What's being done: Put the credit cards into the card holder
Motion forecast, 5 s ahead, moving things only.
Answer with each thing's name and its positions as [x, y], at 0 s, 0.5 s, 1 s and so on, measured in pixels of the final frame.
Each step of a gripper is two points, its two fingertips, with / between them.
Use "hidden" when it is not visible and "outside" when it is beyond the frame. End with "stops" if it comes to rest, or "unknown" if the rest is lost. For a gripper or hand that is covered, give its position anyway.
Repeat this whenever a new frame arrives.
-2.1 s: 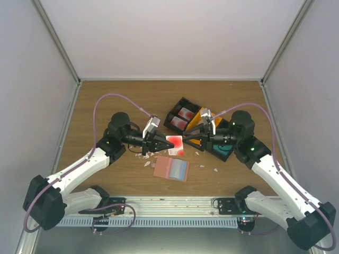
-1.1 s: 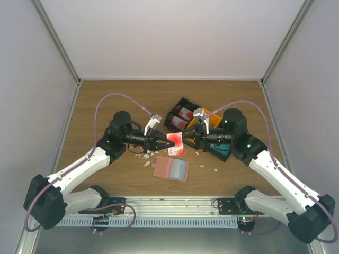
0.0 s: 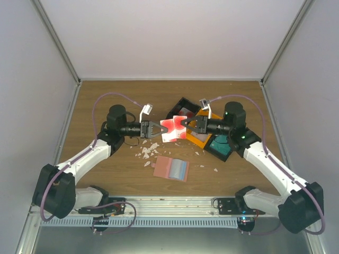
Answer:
red and white credit card: [168, 131] [165, 135] [161, 147] [157, 159] [155, 162] [154, 162] [153, 158] [157, 163] [161, 166] stops
red and white credit card: [180, 127] [185, 128] [186, 144] [187, 160] [183, 163] [175, 163] [168, 164] [173, 165] [178, 167] [183, 169] [185, 168]
robot's left gripper: [167, 130]/[167, 130] [163, 133]/[163, 133] [162, 158]/[163, 158] [156, 161]/[157, 161] [154, 162]/[155, 162] [154, 162]/[154, 162] [152, 156]/[152, 156] [158, 163]/[159, 163] [161, 166]/[161, 166] stops
robot's right gripper: [181, 123]/[181, 123] [190, 123]/[190, 123] [190, 161]/[190, 161] [188, 160]/[189, 160] [184, 159]/[184, 159] [174, 158]/[174, 158] [169, 160]/[169, 160] [171, 158]/[171, 159] [182, 166]/[182, 166] [185, 165]/[185, 165] [189, 163]/[189, 163]

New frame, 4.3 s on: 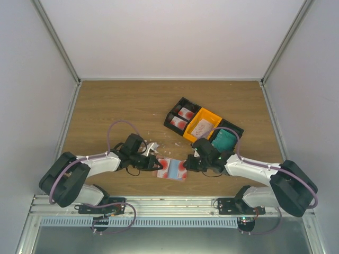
red and white credit card: [163, 168] [163, 168] [163, 168] [162, 167] [161, 166] [161, 166] [167, 168] [171, 167] [172, 166] [173, 167] [174, 168]
red and white credit card: [182, 169] [184, 169] [186, 168] [181, 166] [175, 164] [175, 163] [186, 167] [188, 168] stops
robot's left gripper: [162, 168]/[162, 168] [162, 168]/[162, 168] [161, 168]/[162, 168] [161, 167]/[162, 167] [160, 166]/[160, 166] [160, 165]/[161, 165] [166, 168]/[167, 168] [171, 166]/[171, 166] [171, 165]/[171, 165] [170, 164]/[171, 164] [173, 168]/[173, 168]
robot's right gripper: [184, 165]/[184, 165] [188, 163]/[188, 163] [188, 163]/[189, 163] [180, 160]/[180, 160] [176, 160]/[176, 160] [176, 158]/[176, 158] [188, 163]/[188, 163] [190, 164]/[190, 164] stops

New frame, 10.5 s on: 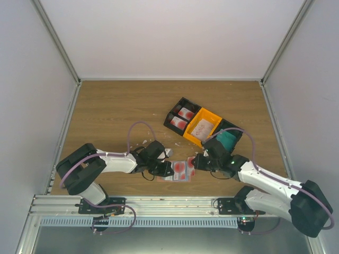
red and white credit card: [179, 171] [177, 170] [173, 170] [169, 170] [169, 170] [169, 170] [166, 171] [163, 171] stops
red and white credit card: [191, 166] [185, 165] [179, 168] [175, 168] [175, 168] [175, 168] [173, 169] [170, 170] [170, 168] [175, 165] [175, 169]
robot's left gripper: [173, 173]/[173, 174] [173, 173]/[173, 173] [166, 163]/[167, 163] [163, 162]/[164, 162] [164, 173]/[164, 173] [169, 173]/[169, 173] [166, 171]/[167, 171] [159, 169]/[159, 169] [162, 168]/[162, 168] [160, 172]/[161, 172] [158, 173]/[159, 174]
robot's right gripper: [192, 162]/[192, 162] [186, 161]/[186, 161] [180, 165]/[180, 165] [174, 164]/[174, 164] [175, 165]/[175, 165] [175, 163]/[175, 163] [175, 165]/[175, 165] [170, 166]/[171, 166] [170, 162]/[170, 162] [177, 161]/[177, 161] [176, 165]/[176, 165]

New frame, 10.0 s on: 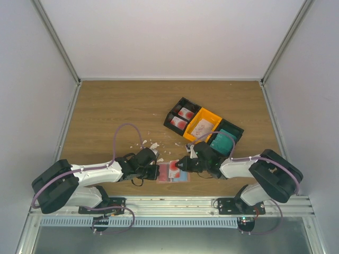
red and white credit card: [174, 169] [172, 172] [169, 172] [169, 173] [168, 173] [167, 172] stops
robot's left gripper: [158, 174]/[159, 174] [158, 174]/[159, 174] [158, 174]/[159, 174] [157, 175]/[160, 175] [158, 176]/[160, 176] [158, 176]/[160, 176] [158, 176]/[160, 176] [158, 176]/[160, 177] [155, 173]/[162, 174] [155, 158]/[166, 159] [156, 157]/[167, 159]
robot's right gripper: [176, 165]/[176, 165] [173, 168]/[173, 168] [170, 168]/[171, 168] [171, 167]/[176, 167] [169, 170]/[173, 170] [167, 170]/[171, 170] [170, 172]/[175, 172] [167, 176]/[171, 175] [170, 158]/[177, 157] [199, 132]/[210, 131] [222, 133]/[230, 134]

